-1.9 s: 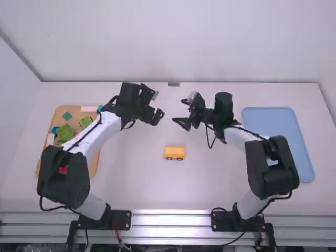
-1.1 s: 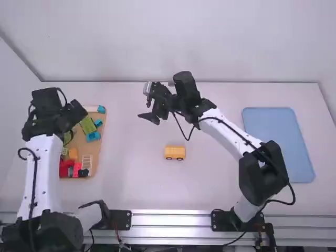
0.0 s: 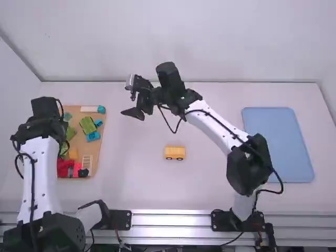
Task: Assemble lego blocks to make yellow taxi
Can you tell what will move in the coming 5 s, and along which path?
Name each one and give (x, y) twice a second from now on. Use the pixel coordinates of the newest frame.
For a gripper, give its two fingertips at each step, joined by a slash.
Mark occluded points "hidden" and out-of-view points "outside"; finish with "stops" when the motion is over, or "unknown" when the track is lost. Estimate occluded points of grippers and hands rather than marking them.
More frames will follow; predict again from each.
small yellow roof block: (74, 153) (74, 153) (74, 153) (74, 153) (74, 153) (74, 153) hidden (113, 130) (143, 140) (153, 150) (153, 150)
robot's left gripper: (47, 157)/(55, 131) (34, 152)/(42, 127) (63, 149)/(83, 136) (68, 153)/(80, 147) (69, 157)/(81, 152) (71, 158)/(79, 154) (75, 156)/(80, 153) (110, 134)/(115, 135) (143, 140)/(145, 145) (149, 148)/(149, 154) (151, 141)/(151, 160)
robot's right gripper: (122, 112)/(126, 88) (122, 115)/(125, 93) (122, 113)/(126, 90) (124, 110)/(129, 88) (125, 108)/(130, 86) (125, 107)/(131, 85) (126, 107)/(132, 85) (136, 107)/(141, 87) (164, 115)/(169, 93) (173, 126)/(181, 103) (175, 125)/(184, 103)

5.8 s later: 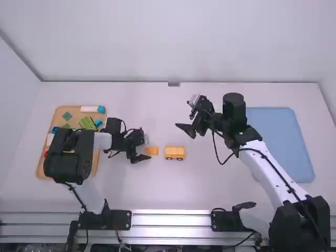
small yellow roof block: (152, 151) (152, 151) (152, 151) (153, 152) (153, 152) (157, 146) (164, 146) (165, 144) (169, 146) (172, 149) (173, 149)
robot's left gripper: (148, 139)/(150, 157) (151, 142)/(152, 161) (151, 145)/(151, 160) (152, 150)/(152, 156) (152, 150)/(152, 156) (156, 143)/(156, 149) (163, 143)/(163, 149) (164, 141)/(164, 147) (167, 144)/(167, 150) (171, 144)/(171, 150) (172, 147)/(172, 153)
robot's right gripper: (176, 124)/(187, 102) (180, 127)/(192, 107) (180, 135)/(189, 115) (177, 137)/(185, 117) (182, 139)/(191, 120) (185, 150)/(190, 131) (177, 161)/(178, 141) (174, 157)/(177, 139) (176, 156)/(177, 146) stops

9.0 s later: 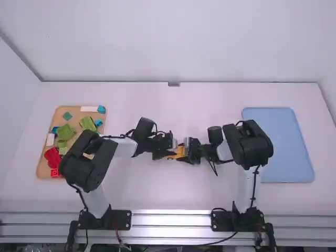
yellow wheeled car base: (176, 153) (175, 153) (179, 148) (213, 123) (268, 128) (275, 140) hidden hidden (275, 143) stops
small yellow roof block: (176, 150) (175, 150) (179, 145) (214, 120) (269, 125) hidden hidden hidden (277, 141) stops
robot's left gripper: (176, 148)/(176, 153) (174, 146)/(174, 154) (161, 129)/(163, 149) (139, 120)/(152, 131) (136, 119)/(150, 128) (129, 121)/(146, 127) (124, 110)/(144, 118) (109, 104)/(131, 111) (99, 125)/(115, 126) (107, 145)/(113, 145) (109, 145)/(109, 145)
robot's right gripper: (176, 157)/(177, 146) (175, 158)/(175, 147) (175, 155)/(176, 144) (212, 126)/(220, 119) (272, 131)/(285, 133) (266, 135)/(288, 140) (252, 121)/(278, 121) (234, 116)/(258, 112) (235, 132)/(251, 131) (235, 146)/(241, 146) (241, 143)/(241, 143)

